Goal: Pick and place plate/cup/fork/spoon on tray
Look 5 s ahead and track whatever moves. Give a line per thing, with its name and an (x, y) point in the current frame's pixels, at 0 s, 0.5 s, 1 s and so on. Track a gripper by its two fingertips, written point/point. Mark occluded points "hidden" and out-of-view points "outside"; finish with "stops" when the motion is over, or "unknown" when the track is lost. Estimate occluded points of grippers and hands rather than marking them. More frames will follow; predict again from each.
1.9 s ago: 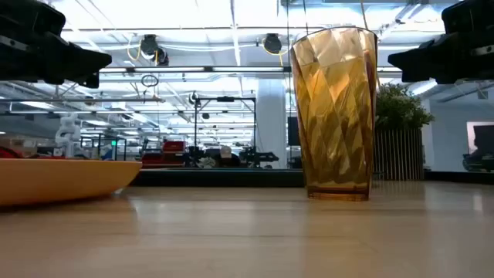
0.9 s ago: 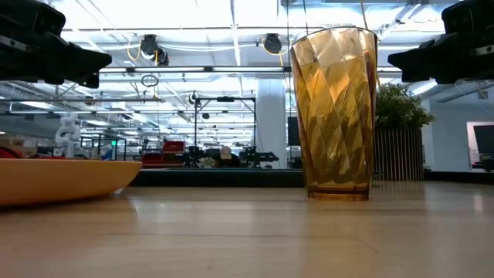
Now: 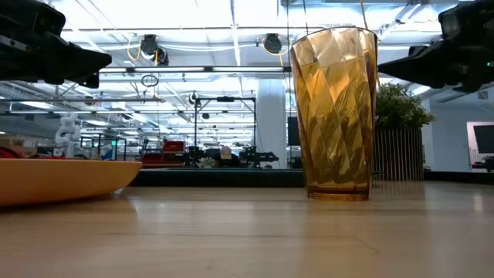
robot's left gripper: (110, 61)/(110, 61) (110, 61)/(110, 61) (110, 61)/(110, 61) (110, 61)/(110, 61) (110, 61)/(110, 61) (110, 61)/(110, 61) (110, 61)/(110, 61) (110, 61)/(110, 61) (110, 61)/(110, 60) (107, 14)/(106, 14) outside
robot's right gripper: (379, 87)/(379, 87) (377, 84)/(377, 84) (385, 36)/(385, 36) outside outside outside outside outside outside outside/(354, 23) (393, 54)/(363, 72)

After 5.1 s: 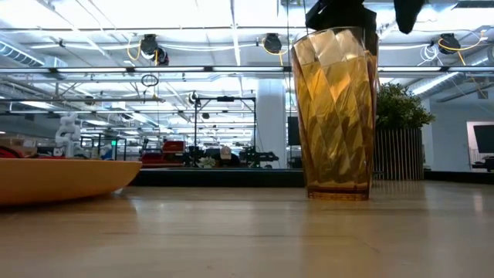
amber faceted cup: (336, 113) (337, 114) (326, 114) (338, 93) (343, 59) (314, 51) (290, 64) (306, 110) (304, 137) (310, 144) (312, 144)
robot's left gripper: outside outside outside outside outside outside (202, 7)/(202, 6) (170, 28)/(172, 27) (167, 31)/(169, 30) (168, 33)/(170, 31) (158, 37)/(160, 36)
robot's right gripper: (397, 60)/(366, 77) (381, 69)/(359, 78) (358, 77)/(357, 77) (362, 52)/(362, 52) (371, 22)/(371, 22) (340, 25)/(340, 25) (301, 42)/(301, 42) (307, 91)/(307, 91) (302, 117)/(302, 117) (306, 128)/(306, 128) (306, 128)/(307, 128)

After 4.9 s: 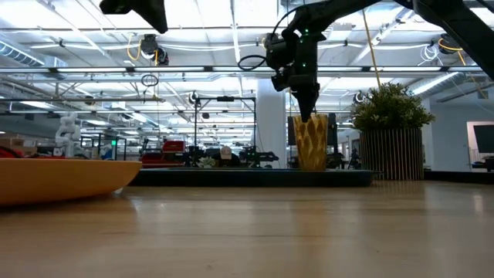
orange plate: (56, 181) (56, 181) (56, 181) (56, 181) (56, 162) (68, 176) (90, 159) (185, 84) (230, 94) (262, 138) (268, 154)
robot's left gripper: (164, 35)/(166, 33) (134, 42)/(137, 40) (55, 89)/(61, 88) (17, 147)/(23, 149) (3, 177)/(8, 181) (4, 182)/(4, 182) (48, 132)/(48, 132) (141, 76)/(141, 75) (182, 90)/(183, 90) (208, 138)/(209, 138) (216, 161)/(216, 161)
robot's right gripper: (305, 128)/(306, 129) (300, 112)/(303, 112) (295, 53)/(299, 55) (294, 37)/(298, 40) (291, 33)/(295, 36) (291, 33)/(295, 36) (294, 35)/(297, 38) (299, 26)/(303, 30) (316, 1)/(319, 6) outside outside

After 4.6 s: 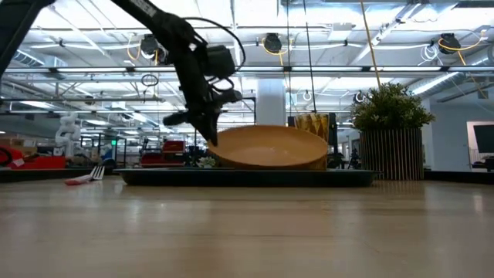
orange plate: (268, 148) (268, 156) (268, 165) (267, 168) (266, 168) (276, 169) (280, 169) stops
robot's left gripper: (215, 146)/(215, 146) (215, 161)/(216, 160) (211, 162)/(216, 161) (202, 163)/(209, 162) (208, 162)/(216, 161) (216, 162)/(224, 160) (205, 144)/(213, 142) (137, 134)/(146, 136) (96, 155)/(110, 158) (83, 174)/(103, 175) (80, 181)/(100, 182)

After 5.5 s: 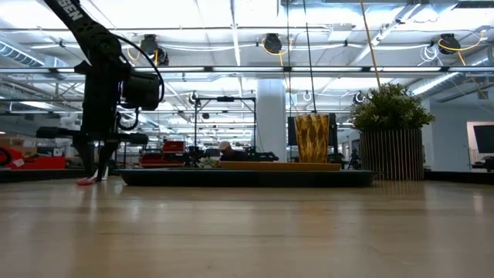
fork with pink handle: (93, 178) (106, 153) (160, 100) (187, 114) (203, 144) (208, 166) (209, 170) stops
robot's left gripper: (89, 184)/(93, 185) (113, 153)/(116, 153) (161, 102)/(163, 101) (200, 101)/(203, 100) (207, 147)/(209, 146) (209, 168)/(212, 168) (206, 173)/(210, 172) (210, 180)/(215, 179) (207, 179)/(219, 176) (202, 146)/(216, 142) (198, 96)/(209, 90)
robot's right gripper: outside outside outside outside outside outside outside outside outside outside (361, 8)/(373, 16)

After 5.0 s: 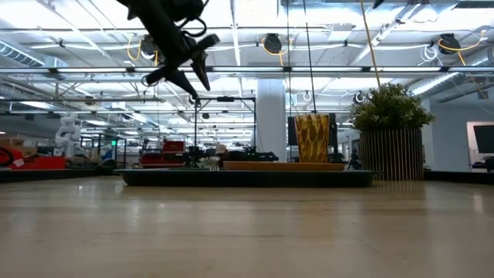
spoon with yellow handle: hidden hidden hidden hidden hidden hidden hidden (476, 193) (454, 190) (440, 188) (442, 188)
robot's left gripper: (198, 96)/(209, 90) (189, 93)/(199, 87) (190, 93)/(199, 87) (190, 92)/(200, 86) (191, 92)/(200, 86) (191, 92)/(200, 86) (190, 93)/(200, 86) (190, 93)/(200, 86) (192, 91)/(202, 84) stops
robot's right gripper: (361, 8)/(373, 16) (359, 7)/(377, 16) (436, 77)/(471, 85) outside outside outside (491, 216)/outside (458, 207)/(490, 218) (438, 201)/(470, 212) (423, 199)/(453, 210) (430, 202)/(456, 211)

